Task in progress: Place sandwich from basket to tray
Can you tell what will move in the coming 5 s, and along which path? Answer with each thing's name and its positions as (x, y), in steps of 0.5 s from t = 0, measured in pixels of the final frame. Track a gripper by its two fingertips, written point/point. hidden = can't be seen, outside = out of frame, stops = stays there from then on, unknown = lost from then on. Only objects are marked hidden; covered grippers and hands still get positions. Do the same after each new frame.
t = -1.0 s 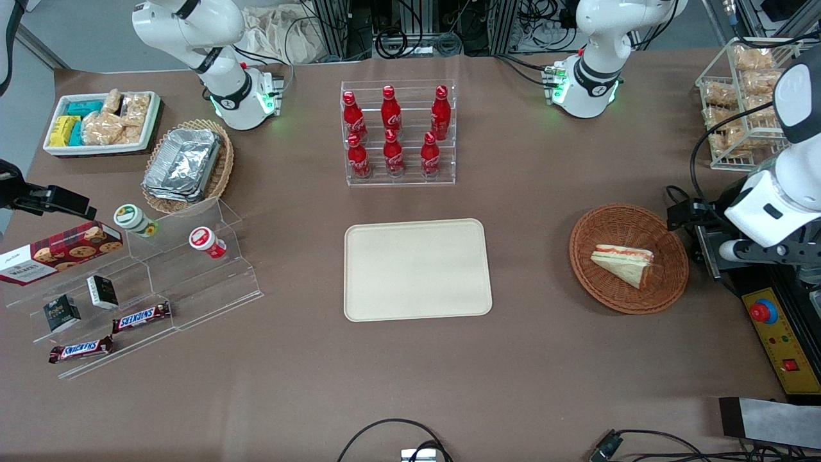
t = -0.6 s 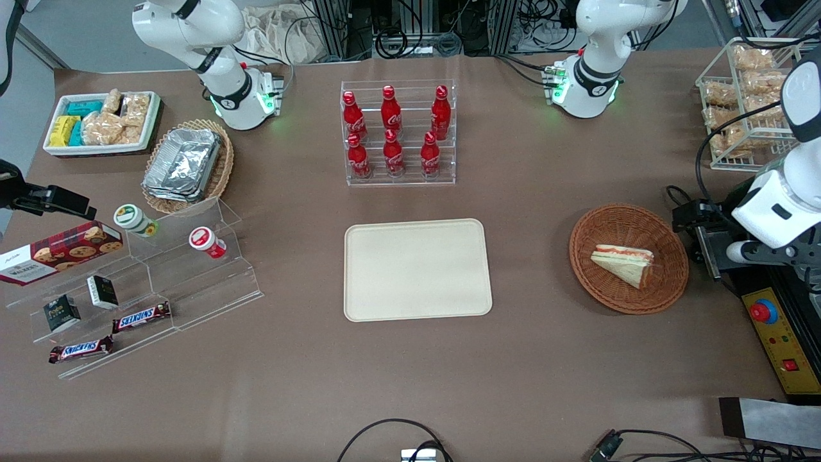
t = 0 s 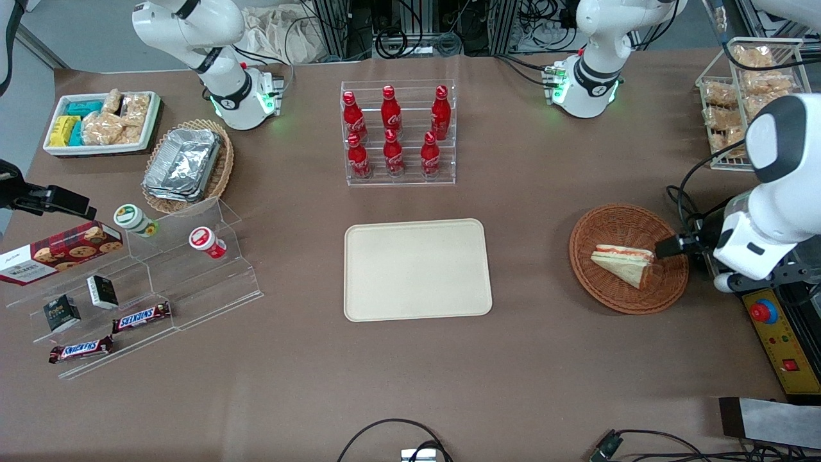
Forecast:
wrapped triangular sandwich: (623, 263) (623, 263) (623, 263) (621, 264) (616, 265) (631, 263) (580, 259) (508, 256) (467, 254) stops
gripper: (659, 254)/(702, 246) (636, 277)/(667, 258) (638, 272)/(661, 247) (637, 278)/(656, 252) (605, 274)/(620, 256) (627, 263)/(635, 255) (598, 253)/(605, 248) (497, 246)/(505, 245) (460, 241)/(468, 242) (451, 245)/(481, 247) (499, 258)/(537, 254)

